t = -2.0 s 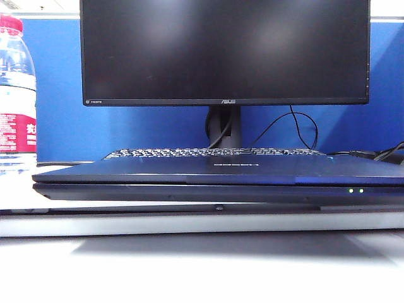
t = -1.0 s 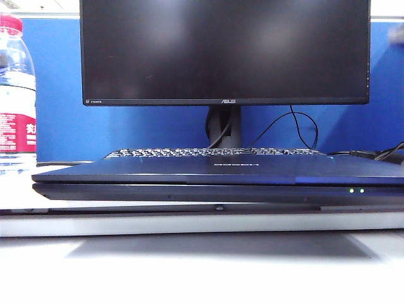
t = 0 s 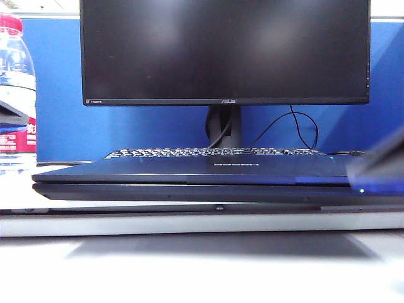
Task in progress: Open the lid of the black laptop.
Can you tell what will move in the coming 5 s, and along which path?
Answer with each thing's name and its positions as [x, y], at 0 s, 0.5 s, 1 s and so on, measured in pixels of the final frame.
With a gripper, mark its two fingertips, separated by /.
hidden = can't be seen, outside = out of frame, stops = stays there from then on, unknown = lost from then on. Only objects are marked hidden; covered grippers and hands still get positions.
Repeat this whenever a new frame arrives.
left gripper: [27, 124]/[28, 117] [27, 124]/[28, 117] [27, 127]/[28, 120] [31, 164]/[32, 158] [46, 174]/[48, 168] [74, 166]/[76, 159] [96, 171]/[99, 163] [97, 175]/[100, 168] [96, 183]/[99, 175] [91, 187]/[94, 178] [89, 183]/[93, 175]
right gripper: [351, 182]/[348, 169] [364, 192]/[361, 184] [367, 191]/[365, 182] [369, 191]/[367, 182] [370, 191]/[367, 182] [370, 191]/[367, 182] [369, 189]/[367, 180] [369, 189]/[367, 180] [369, 188]/[366, 179] [369, 188]/[366, 179] [369, 184]/[366, 175]

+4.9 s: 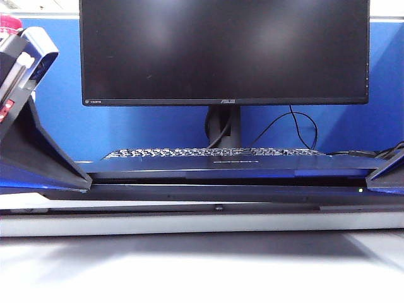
black laptop lid: [232, 166] [234, 153] [235, 139] [236, 120] [237, 110] [237, 101] [237, 92] [236, 83] [236, 76] stops
left gripper: [88, 188]/[92, 180] [93, 169]/[96, 161] [97, 149]/[100, 143] [104, 119]/[107, 111] [108, 103]/[109, 96] [111, 87]/[112, 81] [118, 74]/[119, 66] [121, 51]/[123, 44] [128, 35]/[131, 28] [125, 34]/[127, 29] [124, 34]/[126, 30]
right gripper: [369, 188]/[366, 179] [368, 171]/[366, 163] [368, 155]/[367, 146] [369, 128]/[369, 120] [372, 103]/[372, 95] [375, 75]/[376, 68] [367, 61]/[368, 53] [354, 44]/[354, 36] [343, 26]/[343, 20] [335, 26]/[334, 20] [326, 22]/[326, 18]

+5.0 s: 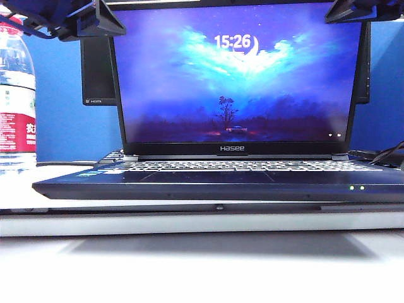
black laptop lid: [236, 75] [236, 78] [236, 81] stops
left gripper: [124, 34]/[126, 30] [134, 25]/[136, 21] [147, 25]/[149, 21] [137, 34]/[139, 30] [140, 32]/[142, 27] [143, 35]/[145, 31] [143, 37]/[146, 32] [145, 38]/[148, 33] [137, 5]/[139, 2] outside outside
right gripper: [326, 22]/[326, 18] [323, 16]/[322, 12] [319, 12]/[318, 8] [314, 26]/[313, 21] [311, 32]/[310, 28] [311, 34]/[310, 29] [318, 27]/[318, 22] [329, 16]/[329, 11] outside outside outside

